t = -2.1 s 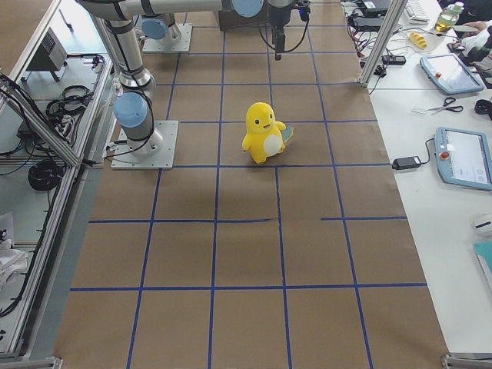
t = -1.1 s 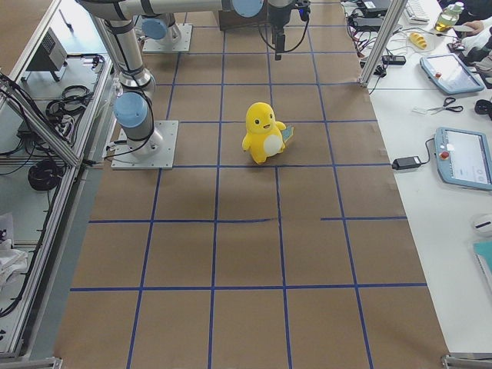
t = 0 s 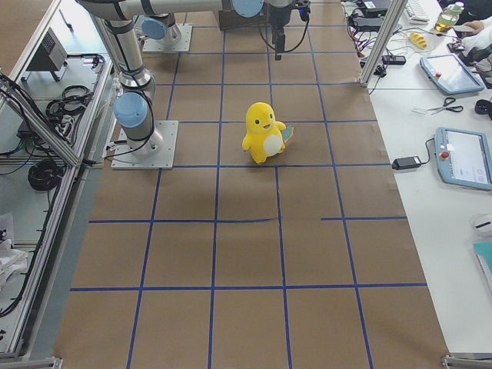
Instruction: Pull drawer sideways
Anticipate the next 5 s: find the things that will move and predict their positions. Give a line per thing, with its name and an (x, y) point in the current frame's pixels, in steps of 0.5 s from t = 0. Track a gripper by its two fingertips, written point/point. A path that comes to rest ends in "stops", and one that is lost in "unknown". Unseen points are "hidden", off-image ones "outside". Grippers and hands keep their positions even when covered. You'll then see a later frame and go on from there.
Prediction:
robot's left gripper: (256, 0)/(253, 16) outside/(251, 13) outside/(249, 13) outside/(243, 12) outside/(243, 6) outside/(243, 3) outside/(244, 2) stops

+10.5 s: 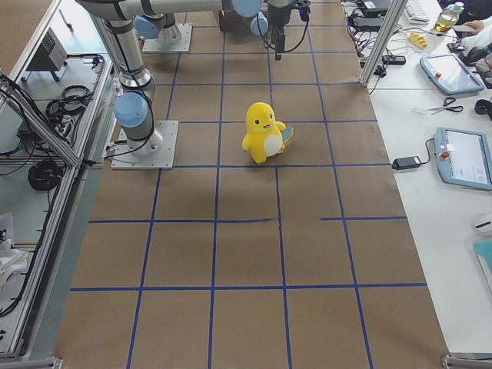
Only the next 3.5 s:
robot's left gripper: (251, 6)/(249, 10) (251, 6)/(249, 10) (252, 7)/(250, 11) (253, 4)/(250, 14) outside/(250, 15) outside/(250, 6) outside/(247, 2) outside

